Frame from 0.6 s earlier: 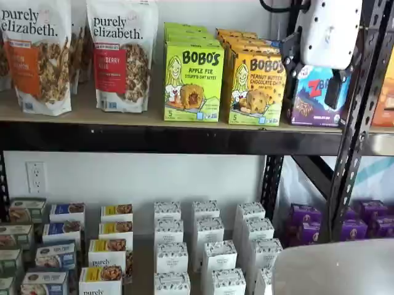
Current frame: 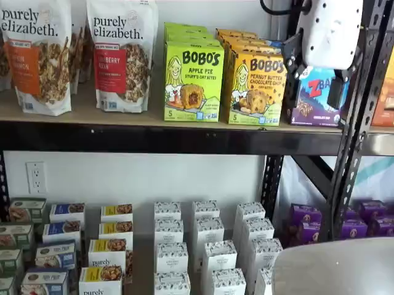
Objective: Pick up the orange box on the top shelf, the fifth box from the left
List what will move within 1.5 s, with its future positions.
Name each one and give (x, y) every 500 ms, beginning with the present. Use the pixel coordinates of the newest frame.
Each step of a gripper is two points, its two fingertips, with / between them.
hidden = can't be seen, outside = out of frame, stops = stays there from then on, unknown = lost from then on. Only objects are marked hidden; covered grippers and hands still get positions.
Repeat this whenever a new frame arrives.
robot gripper: (291, 103)/(334, 108) (280, 94)/(321, 96) (264, 80)/(301, 81) (254, 71)/(289, 73)

